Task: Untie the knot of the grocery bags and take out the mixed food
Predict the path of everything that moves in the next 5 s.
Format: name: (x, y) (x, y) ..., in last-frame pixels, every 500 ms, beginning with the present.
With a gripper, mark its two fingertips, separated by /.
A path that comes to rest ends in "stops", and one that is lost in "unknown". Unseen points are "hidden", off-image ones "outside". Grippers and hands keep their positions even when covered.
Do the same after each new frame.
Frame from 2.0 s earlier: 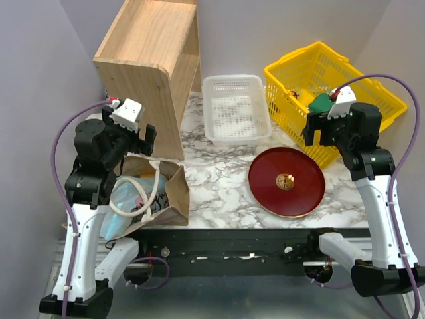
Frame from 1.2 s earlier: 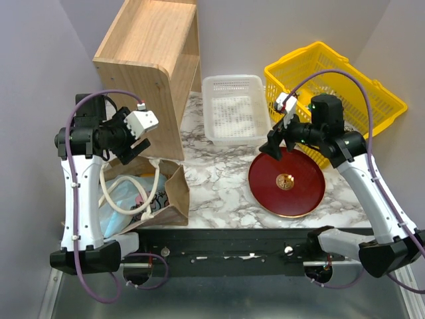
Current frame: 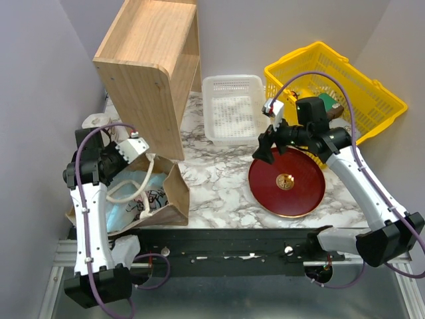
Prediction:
brown jute tote bag: (133, 194) (131, 182) (131, 191) (131, 189) (129, 181) stops
light blue plastic bag: (131, 199) (127, 187) (130, 198) (130, 198) (127, 190) (127, 192) (128, 194) (128, 194) (129, 192) (131, 183) (130, 190)
robot's left gripper: (116, 164)/(116, 164) (81, 124)/(95, 135) (135, 152)/(148, 170) (133, 165)/(144, 174) (98, 121)/(111, 128) (95, 90)/(121, 107) (127, 141)/(143, 162) (126, 160)/(136, 177) (131, 180)/(134, 185) (129, 150)/(129, 150) (112, 130)/(127, 146)
robot's right gripper: (252, 155)/(264, 138) (243, 153)/(253, 135) (236, 152)/(245, 134) (237, 155)/(246, 137) (238, 158)/(247, 140) (240, 164)/(249, 146) (240, 164)/(249, 146) (240, 165)/(249, 147) (240, 166)/(249, 148) stops

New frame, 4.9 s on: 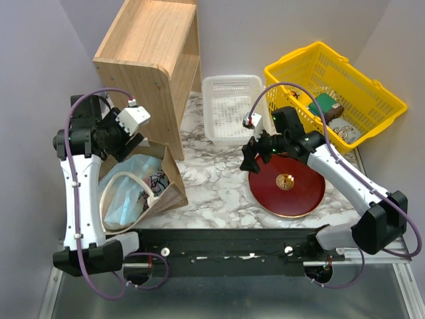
light blue plastic bag: (130, 189) (130, 190) (130, 191) (129, 178) (128, 193) (129, 193) (129, 193) (129, 190) (131, 171) (143, 152) (180, 151)
robot's left gripper: (118, 135)/(132, 150) (105, 168)/(118, 183) (87, 167)/(100, 182) (100, 153)/(116, 167) (116, 191)/(146, 211) (104, 136)/(135, 149) (125, 181)/(144, 198) (132, 196)/(135, 200) (124, 162)/(124, 162) (125, 126)/(125, 126) (186, 123)/(186, 123)
robot's right gripper: (240, 168)/(249, 151) (240, 171)/(249, 155) (240, 172)/(249, 157) (234, 157)/(243, 141) (191, 139)/(195, 117) (179, 165)/(180, 139) (196, 167)/(199, 141) (200, 165)/(204, 138) (202, 161)/(207, 134) (212, 142)/(221, 120) (256, 123)/(273, 109)

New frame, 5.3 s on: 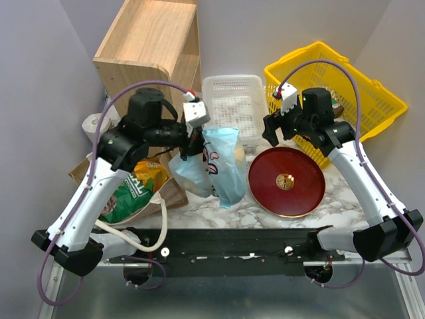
brown jute tote bag: (127, 185) (127, 185) (126, 184) (127, 184) (127, 186) (111, 187) (105, 186) stops
light blue plastic bag: (211, 166) (208, 178) (208, 182) (215, 176) (218, 171) (218, 171) (218, 171) (218, 171) (219, 172) (222, 174) (226, 174)
robot's left gripper: (217, 146)/(217, 146) (203, 172)/(203, 172) (190, 186)/(191, 189) (193, 144)/(203, 164) (188, 174)/(192, 190) (147, 183)/(151, 199) (165, 163)/(169, 186) (193, 169)/(200, 189) (195, 175)/(195, 175) (197, 173)/(197, 173) (192, 159)/(200, 174)
robot's right gripper: (263, 134)/(281, 121) (267, 146)/(285, 132) (266, 148)/(284, 134) (264, 151)/(281, 137) (263, 154)/(279, 141) (260, 155)/(275, 142) (258, 165)/(269, 149) (243, 184)/(250, 166) (242, 181)/(243, 179) (248, 185)/(248, 185) (242, 171)/(246, 161)

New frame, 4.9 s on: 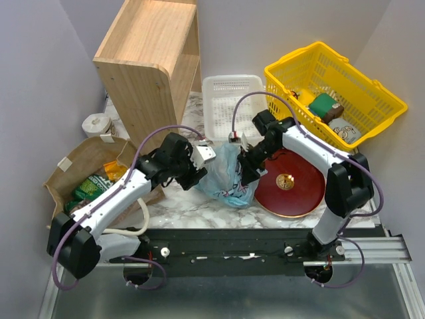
light blue plastic bag: (225, 175) (229, 172) (229, 171) (227, 171) (217, 205) (207, 201) (203, 203) (203, 203) (203, 203) (211, 194) (209, 196)
robot's left gripper: (192, 170)/(199, 183) (196, 160)/(204, 181) (212, 157)/(219, 173) (211, 177)/(211, 177) (194, 201)/(194, 201) (175, 183)/(177, 191) (182, 165)/(185, 183) (192, 186)/(195, 192) (194, 187)/(194, 187) (184, 180)/(184, 180) (184, 158)/(191, 175)
robot's right gripper: (242, 184)/(244, 176) (255, 175)/(258, 151) (250, 203)/(248, 179) (240, 178)/(240, 175) (242, 194)/(242, 192) (249, 187)/(251, 169) (229, 172)/(229, 159) (218, 188)/(216, 179) (217, 199)/(216, 198) (256, 181)/(256, 181) (236, 171)/(237, 147)

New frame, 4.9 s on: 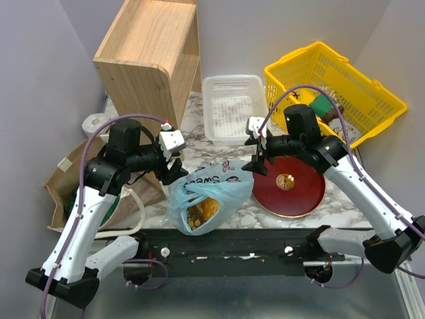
light blue plastic bag: (209, 195) (209, 196) (211, 195) (214, 195) (215, 190) (216, 186) (215, 187) (214, 187) (213, 187) (210, 188) (207, 187)
golden bread roll: (209, 207) (208, 207) (206, 206) (209, 208) (209, 204) (209, 201) (209, 199) (208, 198) (207, 197) (207, 197) (205, 194)
robot's left gripper: (182, 155)/(190, 173) (186, 172)/(191, 188) (191, 173)/(195, 189) (209, 177)/(211, 193) (218, 185)/(219, 194) (197, 161)/(197, 161) (174, 181)/(174, 181) (175, 170)/(175, 170) (179, 166)/(179, 166) stops
robot's right gripper: (241, 169)/(244, 146) (218, 191)/(214, 174) (231, 168)/(231, 168) (242, 176)/(242, 176) (248, 170)/(248, 170) (260, 165)/(260, 165) (272, 181)/(275, 176) (238, 155)/(240, 147) (213, 178)/(213, 178) (217, 211)/(217, 202) (204, 194)/(212, 183)

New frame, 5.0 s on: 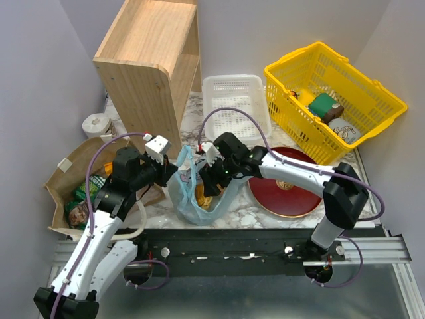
golden bread roll: (205, 194) (204, 192) (212, 182) (221, 180) (232, 144) (276, 128) hidden (290, 180) (291, 188) (292, 190) (294, 191)
robot's right gripper: (204, 195)/(212, 185) (200, 185)/(205, 180) (210, 174)/(210, 174) (231, 173)/(231, 173) (234, 140)/(234, 140) (288, 136)/(288, 136) (296, 157)/(296, 157) (287, 188)/(288, 173) (270, 186)/(273, 173) (268, 193)/(271, 182) (276, 190)/(278, 180)

